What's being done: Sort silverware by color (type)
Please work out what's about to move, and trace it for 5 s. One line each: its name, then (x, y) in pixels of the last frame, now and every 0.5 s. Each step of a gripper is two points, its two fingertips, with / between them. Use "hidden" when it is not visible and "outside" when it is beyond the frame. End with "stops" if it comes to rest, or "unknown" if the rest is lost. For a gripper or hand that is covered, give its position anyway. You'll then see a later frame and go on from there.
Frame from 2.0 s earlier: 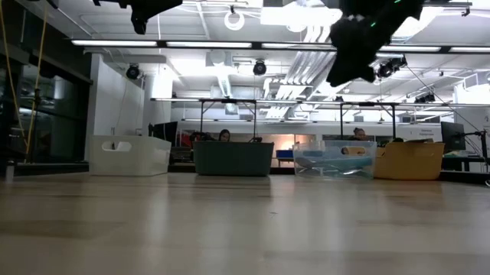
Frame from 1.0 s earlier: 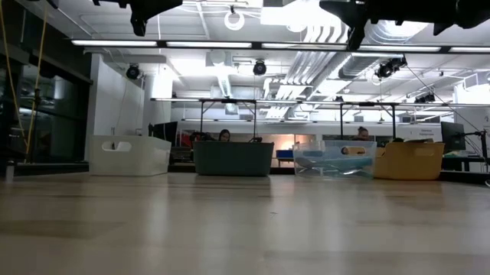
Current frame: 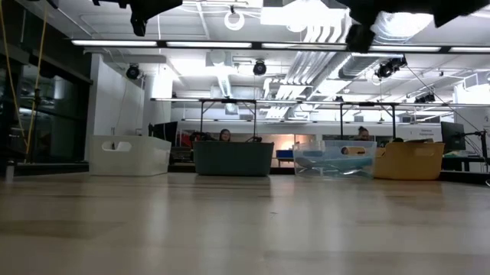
metal spoon with teal handle: (488, 183) (488, 183) (488, 183) (488, 183) (478, 167) (408, 90) (263, 45) (263, 39) (262, 34) (272, 44) (326, 115)
robot's right gripper: outside outside outside outside outside (404, 106)/(404, 106) (257, 23)/(257, 23) (256, 8)/(256, 8) (255, 9)/(255, 9) (265, 34)/(265, 34) (317, 107)/(317, 107)

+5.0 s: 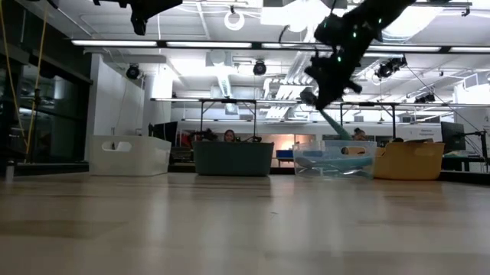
metal spoon with teal handle: (326, 115) (331, 148) (331, 148) (331, 151) (331, 155) (332, 163) stops
robot's right gripper: (317, 107)/(317, 107) (324, 144)/(324, 144) (325, 145)/(325, 145) (325, 145)/(325, 145) (324, 145)/(325, 145) (324, 145)/(325, 145) (321, 122)/(330, 123) (353, 86)/(364, 95) outside/(325, 20) outside/(313, 4) outside/(313, 4)

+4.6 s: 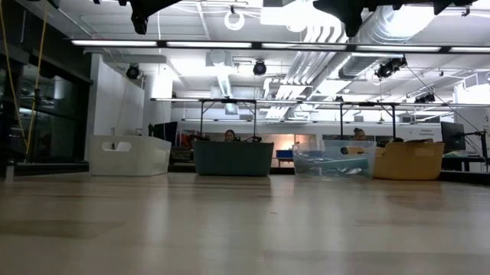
robot's left gripper: outside outside outside outside outside outside outside (122, 60)/(122, 60) stops
robot's right gripper: outside/(312, 5) outside/(313, 4) outside/(313, 4) outside/(314, 13) outside/(314, 13) outside/(314, 14) outside/(314, 17) stops

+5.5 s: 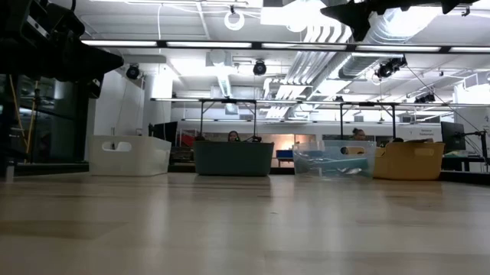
robot's right gripper: outside/(319, 13) (351, 16)/(344, 40) outside/(349, 19) (395, 50)/(376, 64) (400, 51)/(382, 76) (394, 58)/(378, 77) stops

